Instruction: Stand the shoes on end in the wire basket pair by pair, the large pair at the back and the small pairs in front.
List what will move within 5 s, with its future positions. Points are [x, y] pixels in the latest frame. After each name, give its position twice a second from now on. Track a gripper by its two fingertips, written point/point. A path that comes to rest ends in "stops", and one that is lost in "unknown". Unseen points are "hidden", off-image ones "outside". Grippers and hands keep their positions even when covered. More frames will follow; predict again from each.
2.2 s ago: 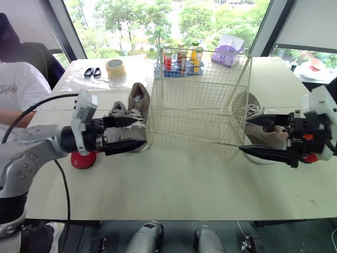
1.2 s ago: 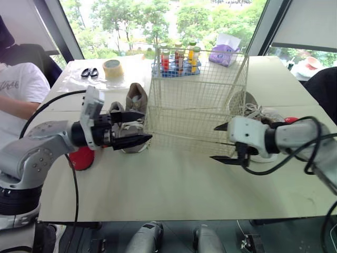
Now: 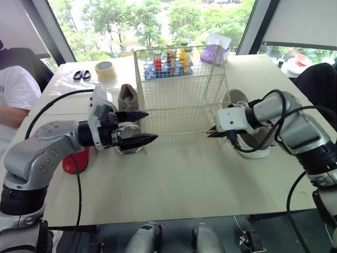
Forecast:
large grey sneaker: [247, 124] [249, 125] [251, 125] [246, 125] [280, 29] [194, 65] [171, 80] [168, 45] [172, 33] [182, 33] [193, 33]
small white shoe with dark laces: hidden hidden [273, 127] [271, 126] [271, 126] [267, 125] [266, 125] [266, 125] [266, 125] [265, 124] [263, 123]
left gripper: [149, 114]/[158, 136] [151, 114]/[160, 136] [153, 113]/[161, 135] [153, 113]/[161, 135] [144, 86]/[153, 101] [122, 66]/[130, 72] [127, 73]/[134, 73] [121, 59]/[125, 55] [125, 56]/[129, 51] [127, 64]/[132, 62] [127, 73]/[135, 74]
right gripper: [209, 130]/[207, 136] [240, 130]/[231, 137] [272, 130]/[254, 138] [265, 130]/[257, 132] [313, 35]/[301, 35] [238, 65]/[230, 74] [217, 68]/[211, 89] [239, 69]/[228, 81] [207, 38]/[198, 38] [202, 27]/[195, 28] [208, 24]/[202, 27]

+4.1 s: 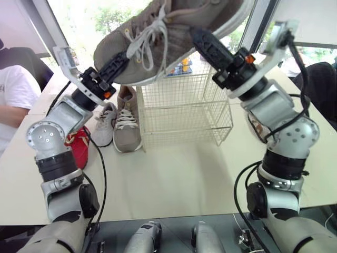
white wire basket: [183, 98] [181, 98] [179, 98] [177, 98] [177, 98] [179, 97] [180, 97] [181, 96] [184, 96] [189, 96] [190, 96]
large grey sneaker: [173, 33] [184, 33] [195, 33] [206, 33] [207, 45] [211, 45] [213, 48] [210, 52] [209, 57] [212, 61] [212, 63]
small red shoe: hidden hidden hidden [287, 130] [287, 130] [287, 130] [287, 130] [287, 130] [291, 132] [296, 135] [297, 135]
left gripper: [126, 56]/[130, 52] [127, 66]/[133, 64] [127, 75]/[136, 77] [128, 85]/[139, 89] [127, 83]/[140, 89] [134, 84]/[146, 89] [140, 83]/[152, 88] [143, 84]/[155, 88] [137, 88]/[147, 91] [125, 96]/[133, 96] [123, 103]/[129, 103]
right gripper: [197, 30]/[190, 28] [203, 27]/[196, 27] [209, 23]/[203, 26] [215, 20]/[210, 25] [207, 52]/[201, 58] [211, 45]/[205, 49] [217, 56]/[211, 63] [231, 51]/[225, 73] [230, 50]/[223, 81] [218, 56]/[207, 90] [217, 57]/[202, 91]

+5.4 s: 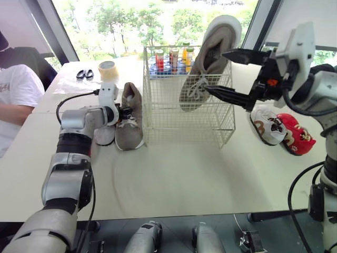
large grey sneaker: [130, 117] [111, 66] [130, 24] [172, 10] [166, 19] [166, 24] [177, 45] [182, 59] [183, 63] stops
left gripper: [127, 108]/[133, 111] [100, 52]/[109, 54] [113, 11]/[125, 12] [154, 0]/[168, 0] [150, 0]/[163, 1] [150, 2]/[164, 3] [160, 31]/[182, 40] [165, 40]/[189, 55] [157, 49]/[176, 62] [157, 80]/[166, 97] [166, 101]/[173, 120]
right gripper: [221, 54]/[204, 87] [219, 62]/[203, 93] [218, 68]/[202, 98] [218, 70]/[201, 100] [219, 70]/[201, 101] [220, 70]/[201, 100] [220, 69]/[201, 100] [220, 70]/[201, 100] [239, 83]/[220, 106] [279, 119]/[264, 124] [279, 126]/[266, 137]

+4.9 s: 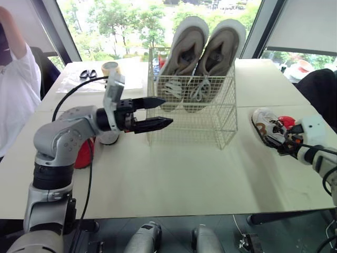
small white shoe with dark laces: [270, 128] [268, 128] [272, 89] [234, 55] [193, 57] [175, 64] [169, 64] [168, 60] [167, 56] [171, 60] [176, 57]
left gripper: [166, 101]/[173, 120] [165, 100]/[174, 120] [161, 89]/[171, 105] [156, 71]/[164, 79] [149, 67]/[156, 71] [142, 72]/[150, 77] [139, 72]/[147, 76] [138, 67]/[146, 67] [138, 62]/[144, 59] [147, 67]/[152, 64] [147, 74]/[153, 72]
right gripper: [279, 125]/[265, 137] [279, 129]/[270, 136] [287, 92]/[281, 97] [260, 59]/[256, 65] [227, 63]/[222, 71] [208, 71]/[205, 79] [207, 72]/[203, 79] [217, 72]/[210, 77] [226, 73]/[217, 75] [190, 58]/[183, 57] [189, 42]/[182, 42]

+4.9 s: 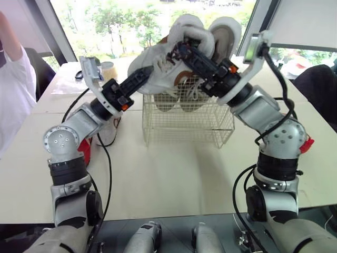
white wire basket: [187, 97] [187, 97] [187, 97] [187, 97] [187, 97] [187, 97] [187, 97] [187, 97] [190, 97] [194, 97] [194, 97]
large grey sneaker: [211, 64] [211, 64] [211, 62] [211, 62] [211, 62] [212, 62] [212, 62] [212, 62] [214, 63] [218, 64] [219, 64]
large grey sneaker: [178, 63] [178, 63] [176, 61] [176, 61] [176, 61] [178, 61] [178, 61] [178, 61] [180, 61] [185, 62] [185, 62]
small white shoe with dark laces: [171, 60] [196, 43] [210, 80] [208, 95] [210, 100] [211, 100] [211, 100] [211, 100] [213, 100] [216, 100] [217, 100]
small white shoe with white laces: [106, 125] [106, 125] [104, 126] [104, 126] [104, 126] [106, 125] [102, 94] [96, 56] [108, 31] [149, 40] [168, 61]
small red shoe: [291, 134] [291, 134] [291, 134] [291, 134] [293, 134] [293, 134] [293, 134] [293, 134] [295, 135] [298, 137] [298, 137]
left gripper: [148, 69]/[154, 66] [143, 93]/[152, 94] [141, 97]/[151, 101] [142, 98]/[153, 103] [130, 101]/[143, 109] [108, 109]/[115, 110] [95, 84]/[103, 83] [86, 52]/[96, 50] [96, 28]/[107, 23] [138, 44]/[149, 41] [158, 67]/[170, 65]
right gripper: [185, 46]/[178, 45] [205, 25]/[200, 28] [212, 67]/[206, 81] [211, 79]/[204, 99] [239, 71]/[232, 101] [229, 62]/[223, 99] [228, 59]/[220, 98] [229, 57]/[220, 96] [227, 54]/[217, 93] [224, 55]/[215, 94] [224, 56]/[214, 96]

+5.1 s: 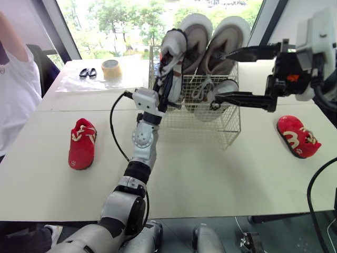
white wire basket: [194, 97] [195, 98] [193, 98] [192, 98] [192, 98] [192, 98] [191, 97] [191, 97] [190, 97] stops
large grey sneaker: [185, 62] [187, 63] [185, 63] [184, 63] [184, 63] [183, 63] [183, 62] [182, 62] [181, 62] [179, 62] [179, 62]
small white shoe with white laces: [171, 66] [175, 75] [171, 88] [169, 95] [169, 95] [169, 95] [168, 95] [167, 94] [167, 94] stops
small red shoe: [298, 137] [299, 138] [298, 138] [297, 137] [297, 137] [297, 136] [302, 87] [284, 20] [193, 77] [180, 84] [182, 67]
left gripper: [161, 71]/[173, 70] [158, 72]/[179, 80] [141, 82]/[162, 90] [127, 89]/[146, 100] [136, 100]/[152, 115] [146, 111]/[157, 130] [145, 102]/[156, 120] [143, 87]/[150, 100] [151, 79]/[155, 87] [156, 89]/[164, 93] [157, 77]/[163, 77]
right gripper: [224, 56]/[214, 96] [225, 56]/[215, 96] [227, 61]/[215, 98] [250, 77]/[236, 106] [275, 102]/[260, 122] [300, 127]/[285, 139] [308, 91]/[294, 99] [289, 32]/[275, 38] [210, 76]/[200, 96] [199, 84]/[191, 104] [209, 91]/[202, 102]

